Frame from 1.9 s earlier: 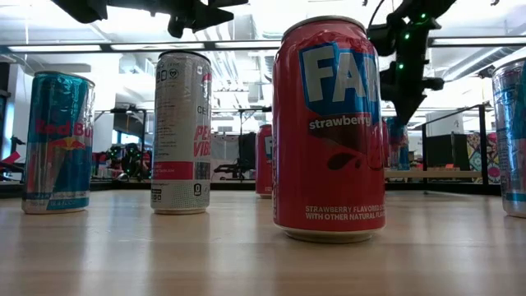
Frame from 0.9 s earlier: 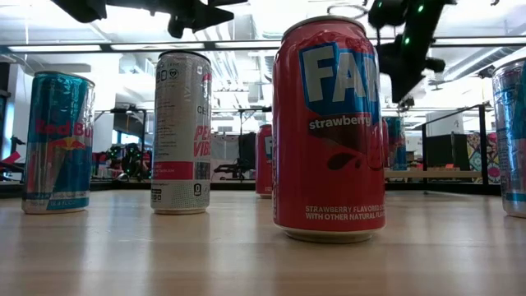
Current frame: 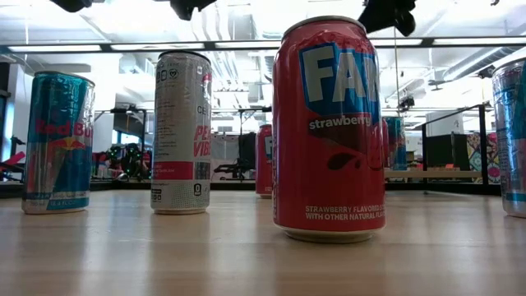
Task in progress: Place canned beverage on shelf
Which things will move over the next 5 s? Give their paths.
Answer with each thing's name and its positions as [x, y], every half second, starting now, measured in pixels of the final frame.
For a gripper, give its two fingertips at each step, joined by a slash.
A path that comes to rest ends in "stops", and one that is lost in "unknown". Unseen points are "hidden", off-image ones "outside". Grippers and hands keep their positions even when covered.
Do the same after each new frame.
robot's left gripper: outside outside outside outside outside outside outside outside [300, 6]/outside [322, 25]/outside [319, 42]/outside
robot's right gripper: [351, 37]/[351, 37] [339, 26]/[339, 26] [335, 21]/[335, 21] [365, 44]/[365, 44] [408, 38]/[408, 38] [424, 26]/[424, 26] [424, 26]/[424, 26] [438, 11]/[438, 11] outside stops

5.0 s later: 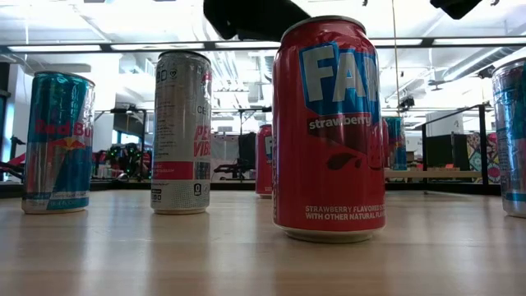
red strawberry Fanta can: [329, 129] [329, 129] [329, 129] [329, 129] [330, 130] [330, 101] [330, 47] [330, 4] [326, 22] [323, 39] [315, 53]
robot's left gripper: [319, 42]/outside [311, 60]/[334, 24] [318, 74]/[344, 43] [326, 90]/[360, 60] [328, 89]/[354, 65] [335, 63]/[359, 35] outside outside outside [325, 18]/[330, 8] [316, 32]/[321, 25]
robot's right gripper: outside outside outside [437, 2]/[437, 2] [435, 14]/[435, 14] [435, 14]/[435, 14] [436, 14]/[436, 14] [436, 14]/[436, 14] [436, 4]/[436, 4] outside [373, 9]/[373, 9]

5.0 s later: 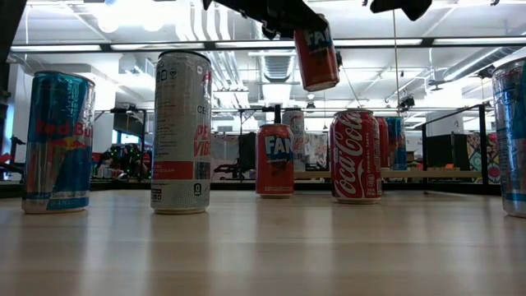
red strawberry Fanta can: [315, 53] [315, 56] [321, 71] [325, 97] [334, 98] [334, 105] [335, 112] [335, 123] [334, 125] [335, 124] [337, 128]
robot's left gripper: [316, 32]/[321, 25] [315, 36]/[319, 30] [322, 50]/[328, 47] [328, 74]/[334, 73] [336, 77]/[343, 76] [335, 84]/[343, 83] [333, 94]/[343, 91] [335, 102]/[345, 100] [336, 104]/[346, 102] stops
robot's right gripper: [373, 9]/[373, 9] outside outside outside outside/[366, 0] [366, 1]/[366, 1] stops

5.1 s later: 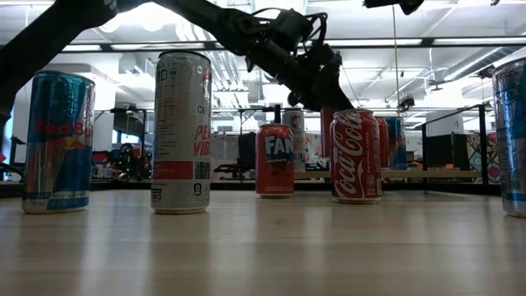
red strawberry Fanta can: [337, 129] [339, 125] [337, 127] [336, 130] [340, 138] stops
robot's left gripper: [337, 108]/[348, 105] [336, 105]/[350, 100] [334, 108]/[348, 103] [337, 107]/[348, 106] [342, 114]/[351, 113] [342, 113]/[353, 112] [341, 116]/[352, 114] [341, 118]/[352, 116] [344, 112]/[356, 110] [340, 88]/[351, 85] [332, 55]/[341, 49]

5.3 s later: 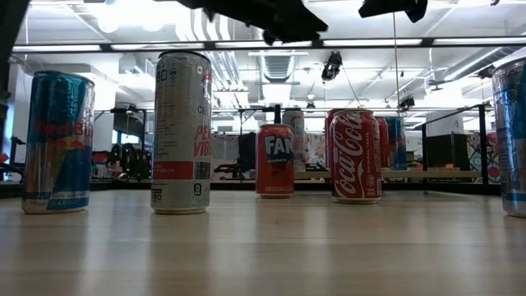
robot's left gripper: [317, 34]/[323, 27] [278, 7]/outside outside outside outside outside stops
robot's right gripper: [359, 17]/[359, 17] [351, 38]/[351, 38] [356, 73]/[356, 74] [372, 104]/[372, 104] [356, 110]/[356, 110] [356, 114]/[356, 114] [343, 110]/[343, 110] [340, 109]/[340, 109] [335, 99]/[335, 99] [335, 112]/[335, 112] [332, 114]/[332, 114]

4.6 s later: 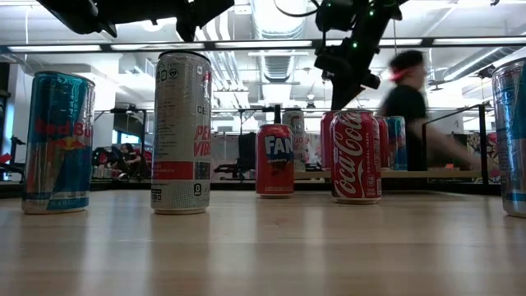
red strawberry Fanta can: [336, 141] [333, 141] [333, 141] [333, 141] [333, 141] [332, 141] [331, 142] [329, 142] [327, 143] stops
robot's right gripper: [335, 114]/[335, 114] [333, 114]/[333, 114] [330, 101]/[330, 101] [341, 108]/[341, 108] [339, 112]/[339, 112] [333, 111]/[333, 111] [342, 113]/[342, 113] [334, 125]/[334, 125] [334, 128]/[334, 128] [329, 123]/[329, 123] [327, 121]/[327, 121]

